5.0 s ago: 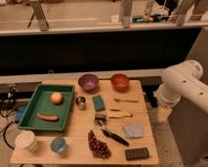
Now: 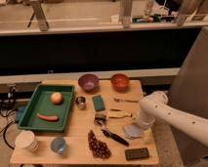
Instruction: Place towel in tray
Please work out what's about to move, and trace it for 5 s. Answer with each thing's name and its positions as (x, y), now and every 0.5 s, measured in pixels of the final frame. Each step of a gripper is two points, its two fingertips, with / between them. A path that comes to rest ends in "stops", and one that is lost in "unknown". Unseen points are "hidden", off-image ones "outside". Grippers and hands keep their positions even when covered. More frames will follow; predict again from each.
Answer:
gray folded towel: (133, 131) (128, 128) (123, 126) (118, 123) (113, 120) (108, 117) (103, 114) (98, 112) (93, 109) (88, 106) (83, 103)
robot's right gripper: (143, 140)/(130, 122) (140, 138)/(131, 126) (138, 133)/(137, 131) (136, 128)/(135, 126) (135, 124)/(133, 122) (131, 119)/(129, 117) (122, 113)/(121, 111) (113, 110)/(112, 108) (106, 106)/(104, 104) (96, 102)/(95, 100) (87, 99)/(85, 98)

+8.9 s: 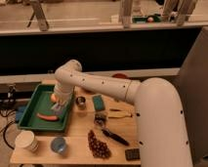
gray folded towel: (58, 109) (57, 108) (57, 108) (56, 107) (56, 107) (55, 107) (55, 107) stops
robot's right gripper: (59, 104)/(58, 103) (58, 104)/(57, 103) (58, 103)/(56, 102) (57, 103)/(55, 102) (56, 103)/(55, 101) (56, 103)/(54, 101) (56, 102)/(54, 101) (55, 102)/(53, 101) (55, 102)/(53, 101) (58, 105)/(49, 99) (63, 108)/(45, 95)

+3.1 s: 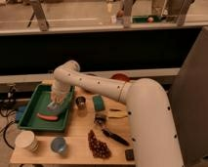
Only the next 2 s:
robot's right gripper: (55, 102)/(54, 101) (55, 102)/(53, 101) (55, 102)/(53, 101) (59, 106)/(48, 98) (63, 108)/(45, 95)

